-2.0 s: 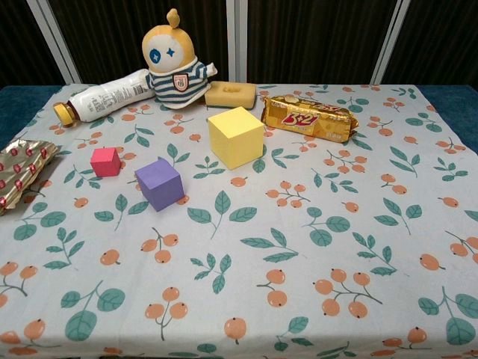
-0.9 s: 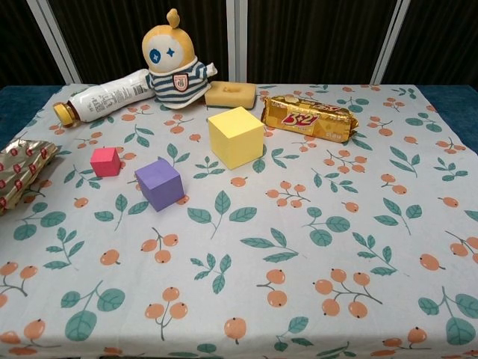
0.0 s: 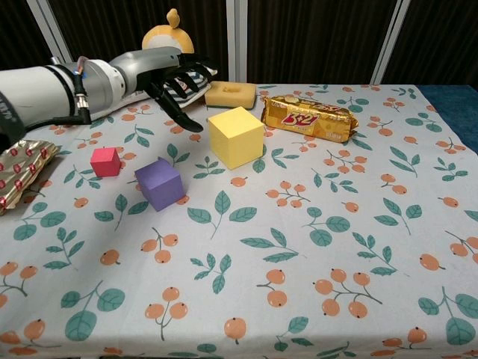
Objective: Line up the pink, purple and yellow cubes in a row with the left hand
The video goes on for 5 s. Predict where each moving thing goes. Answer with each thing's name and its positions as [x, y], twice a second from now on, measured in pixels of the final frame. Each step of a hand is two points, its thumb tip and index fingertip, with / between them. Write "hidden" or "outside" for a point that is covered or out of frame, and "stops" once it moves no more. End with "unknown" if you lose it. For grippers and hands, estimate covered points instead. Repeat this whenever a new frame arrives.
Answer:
yellow cube: [236, 138] [236, 138] [236, 138] [245, 146] [248, 155] [236, 153] [232, 152] stops
left robot hand: [201, 129]/[215, 67] [238, 145]/[247, 86] [243, 144]/[250, 106] [249, 151]/[261, 118] [245, 162]/[268, 129] [229, 164]/[260, 133] [225, 161]/[264, 112] [178, 156]/[214, 104] [126, 191]/[168, 145] [131, 193]/[168, 152] [140, 192]/[170, 165]

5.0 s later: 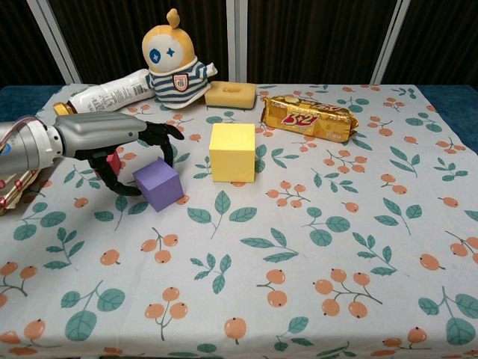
purple cube: [158, 184] [162, 162] [178, 147] [188, 150] [192, 154] [193, 156] [193, 156] [193, 156] [200, 155] stops
left robot hand: [140, 192]/[170, 165] [149, 170]/[165, 140] [170, 154]/[178, 126] [181, 157]/[188, 130] [186, 161]/[191, 134] [179, 162]/[189, 127] [163, 153]/[181, 105] [175, 156]/[187, 110] [184, 156]/[198, 110] [183, 156]/[196, 109] [164, 153]/[180, 105]

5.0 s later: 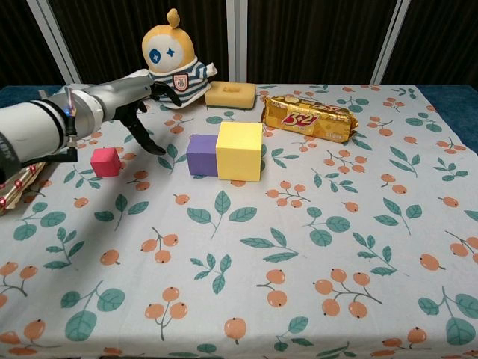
pink cube: [105, 162] [105, 162] [105, 162] [122, 150] [153, 147] [170, 151] [173, 154] [173, 155] [173, 156] [176, 156] [180, 156]
left robot hand: [164, 153]/[180, 105] [103, 179]/[117, 144] [102, 171]/[110, 147] [120, 158]/[126, 136] [151, 154]/[156, 132] [169, 158]/[174, 137] [172, 160]/[177, 140] [170, 159]/[181, 137] [160, 159]/[176, 126] [161, 157]/[178, 117] [169, 156]/[185, 116]

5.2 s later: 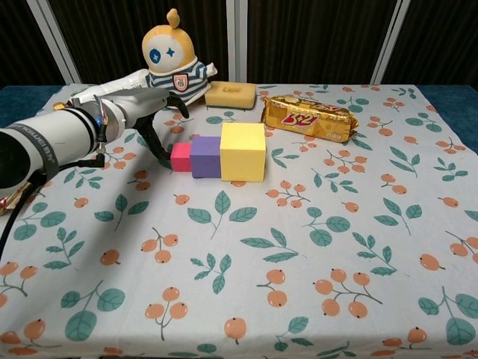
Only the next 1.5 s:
left robot hand: [171, 156]/[187, 117] [164, 156]/[180, 114] [93, 119]/[87, 57] outside

